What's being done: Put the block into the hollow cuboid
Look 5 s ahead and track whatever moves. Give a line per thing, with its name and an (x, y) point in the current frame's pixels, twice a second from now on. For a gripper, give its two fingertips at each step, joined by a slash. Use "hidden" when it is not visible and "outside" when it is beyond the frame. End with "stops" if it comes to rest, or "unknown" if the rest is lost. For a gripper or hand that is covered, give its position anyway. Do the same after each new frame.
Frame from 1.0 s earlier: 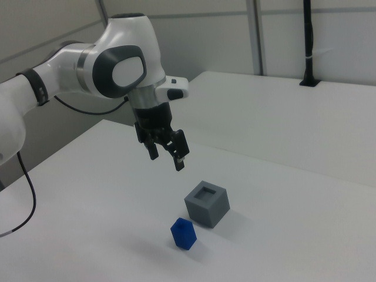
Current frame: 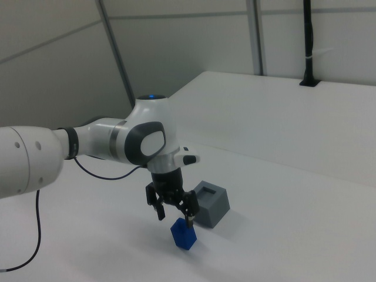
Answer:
blue block: (184, 234) (184, 235) (188, 223) (193, 207) (198, 191) (201, 187) (203, 187) stops
gripper: (190, 226)/(165, 220) (194, 240)/(173, 232) (186, 238)/(173, 233) (189, 211)/(176, 207) (197, 190)/(185, 183) (202, 192)/(191, 185) (203, 192)/(192, 186) (204, 193)/(192, 187) (207, 194)/(191, 185) (201, 175)/(178, 165) (179, 160)/(156, 150)

